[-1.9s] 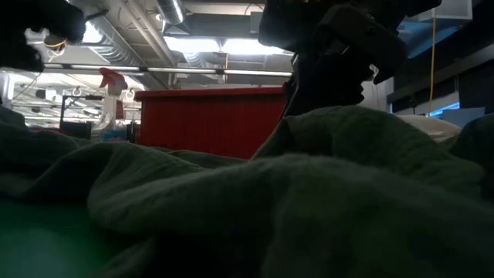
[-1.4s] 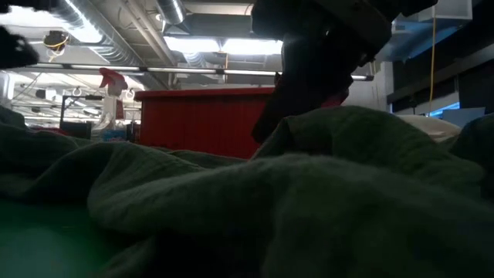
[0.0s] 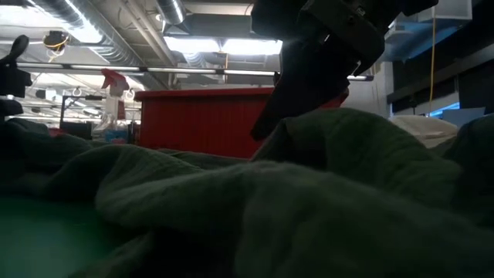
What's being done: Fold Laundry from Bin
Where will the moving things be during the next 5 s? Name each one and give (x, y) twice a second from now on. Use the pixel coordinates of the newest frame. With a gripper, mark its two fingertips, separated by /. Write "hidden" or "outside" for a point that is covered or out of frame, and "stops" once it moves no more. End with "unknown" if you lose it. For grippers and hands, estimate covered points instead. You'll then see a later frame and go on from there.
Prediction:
dark green garment: (266, 194) (262, 194) (262, 194) (262, 194) (262, 194) (261, 195) (255, 190) (251, 187) (252, 190) stops
left gripper: (0, 158)/(0, 158) (0, 141)/(0, 141) (0, 124)/(0, 124) (0, 153)/(0, 153) (0, 148)/(0, 148) (0, 143)/(0, 143) (0, 100)/(0, 100) (0, 66)/(0, 66) outside outside outside
right gripper: (252, 135)/(257, 140) (249, 132)/(254, 138) (245, 129)/(251, 135) (241, 124)/(249, 134) (239, 121)/(249, 133) (236, 119)/(249, 133) (251, 147)/(261, 155) (262, 170)/(269, 173) (257, 170)/(265, 173) (254, 170)/(262, 173) (235, 154)/(246, 160)

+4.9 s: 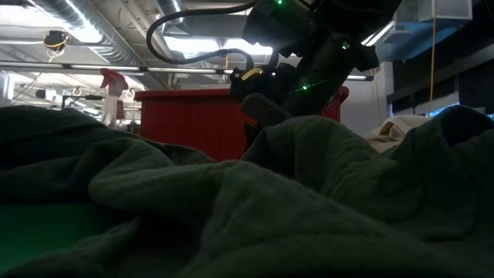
left gripper: outside outside (84, 158)/(50, 175) (48, 148)/(27, 160) (4, 154)/(0, 158) (11, 179)/(0, 181) (13, 181)/(0, 181) (6, 170)/(0, 170) (0, 158)/(0, 158) (0, 158)/(0, 158) outside
right gripper: (252, 170)/(261, 173) (167, 89)/(185, 108) (133, 95)/(153, 112) (158, 181)/(174, 181) (158, 185)/(174, 185) (158, 185)/(174, 185) (158, 185)/(173, 185) (157, 184)/(173, 184) (157, 183)/(172, 183) (157, 183)/(172, 183) (81, 63)/(112, 93)

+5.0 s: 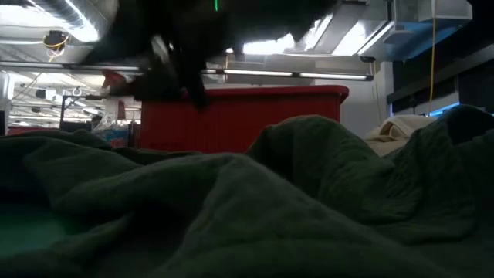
dark green garment: (250, 196) (250, 196) (250, 196) (250, 196) (253, 198) (274, 189) (278, 187) (278, 187) (278, 187) (272, 184) (268, 181)
left gripper: outside (13, 84)/(9, 88) (77, 48)/(54, 43) (59, 88)/(33, 85) (12, 158)/(0, 158) (46, 127)/(26, 123) (36, 127)/(26, 124) (23, 157)/(10, 156) (26, 166)/(15, 166) (5, 132)/(3, 132) (0, 115)/(0, 115)
right gripper: (81, 63)/(112, 93) (100, 57)/(130, 84) (96, 56)/(126, 78) (202, 108)/(211, 117) (274, 189)/(289, 193) (270, 113)/(277, 116) (262, 37)/(268, 39) (254, 33)/(260, 36) (210, 70)/(217, 75) (270, 116)/(278, 120) (287, 121)/(298, 128)

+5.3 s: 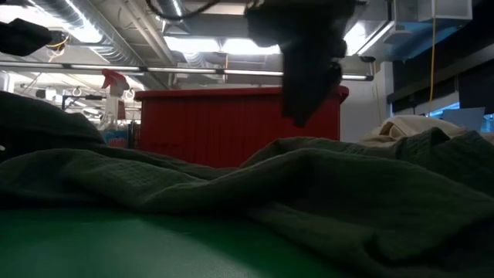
dark green garment: (266, 180) (261, 164) (257, 147) (259, 141) (266, 143) (266, 186) (266, 186) (279, 181) (294, 185) (297, 189) (300, 189)
left gripper: (0, 108)/(0, 108) (0, 94)/(0, 94) (0, 79)/(0, 79) outside outside outside (0, 147)/(0, 147) (34, 165)/(22, 168) (107, 170)/(95, 172) (132, 131)/(125, 131) (101, 166)/(90, 168)
right gripper: (286, 117)/(300, 127) (316, 94)/(329, 101) (347, 71)/(358, 74) outside outside (355, 77)/(376, 80) (301, 109)/(313, 113) (361, 175)/(379, 179) (391, 189)/(410, 193) (326, 155)/(345, 162) (426, 184)/(445, 185)

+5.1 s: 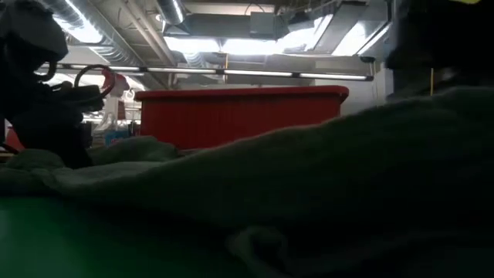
dark green garment: (301, 189) (286, 158) (264, 184) (252, 198) (255, 197) (255, 197) (255, 197) (255, 197) (256, 198) (254, 197) (250, 194)
left gripper: (93, 178)/(81, 179) (85, 139)/(73, 139) (119, 151)/(109, 151) (147, 158)/(137, 158) (163, 121)/(138, 128) (162, 62)/(114, 79) (140, 57)/(94, 69) (129, 98)/(81, 117) (121, 150)/(69, 179) (111, 172)/(63, 202) (100, 147)/(68, 166)
right gripper: (455, 193)/(475, 193) outside outside (333, 178)/(347, 179) (304, 124)/(310, 147) (338, 55)/(342, 112) (368, 43)/(388, 109) (377, 49)/(409, 119) (381, 59)/(425, 131) (389, 79)/(435, 142) (404, 112)/(435, 151)

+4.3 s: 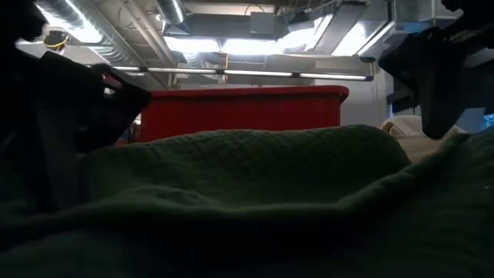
dark green garment: (256, 198) (252, 195) (247, 192) (238, 177) (210, 116) (200, 104) (211, 105) (151, 122) (122, 146) (118, 158) (120, 165)
left gripper: (116, 181)/(62, 216) (105, 157)/(66, 180) (94, 132)/(70, 145) (85, 112)/(73, 116) outside outside outside outside (39, 93)/(29, 93) (35, 76)/(27, 76) (26, 71)/(21, 72)
right gripper: (384, 66)/(435, 139) (398, 99)/(435, 147) (413, 132)/(436, 156) (425, 158)/(436, 162) outside outside outside outside (210, 112)/(218, 114) (204, 105)/(213, 108) (200, 110)/(211, 112)

